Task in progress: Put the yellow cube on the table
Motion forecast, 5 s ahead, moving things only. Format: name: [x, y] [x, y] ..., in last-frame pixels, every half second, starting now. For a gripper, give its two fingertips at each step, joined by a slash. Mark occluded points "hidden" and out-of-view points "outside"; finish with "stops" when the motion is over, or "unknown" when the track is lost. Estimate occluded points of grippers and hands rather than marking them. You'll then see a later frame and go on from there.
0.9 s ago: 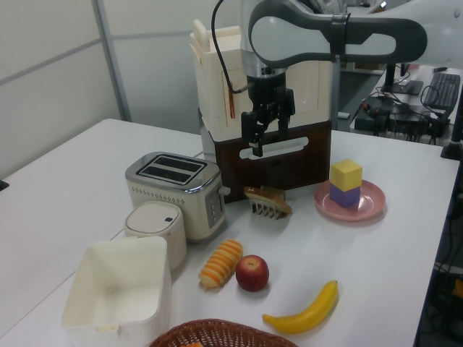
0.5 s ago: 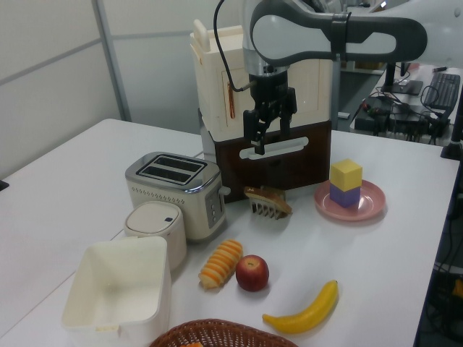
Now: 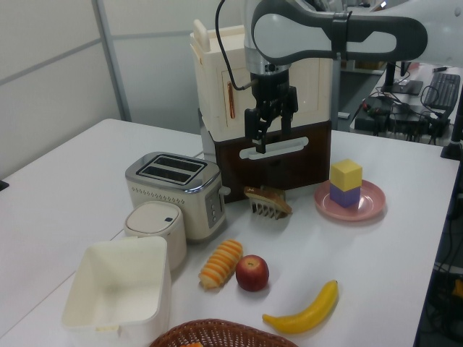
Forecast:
gripper: [286, 134]/[262, 152] [287, 135]/[263, 152] [293, 133]/[269, 149] [310, 125]/[284, 140] [342, 134]/[312, 142] [355, 139]/[325, 147] [360, 148]/[331, 156] [358, 155]/[330, 164] [361, 156]/[333, 165] [365, 163]/[337, 173] [363, 167]/[338, 177]

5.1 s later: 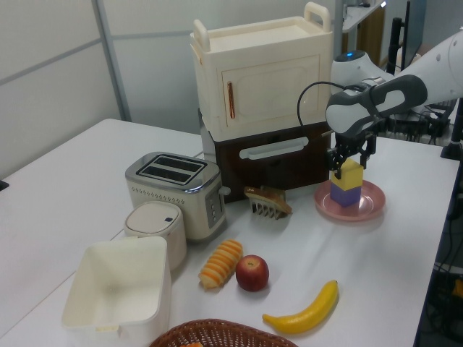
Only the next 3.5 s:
yellow cube: [347, 174] [347, 174] [325, 180] [300, 199] [322, 223] stops
gripper: [363, 168]/[339, 177] [358, 170]/[342, 177] [334, 175]/[318, 182] [306, 192]/[292, 202] [309, 186]/[285, 203] [313, 156]/[287, 173] [291, 145]/[264, 164] [286, 149]/[260, 168]

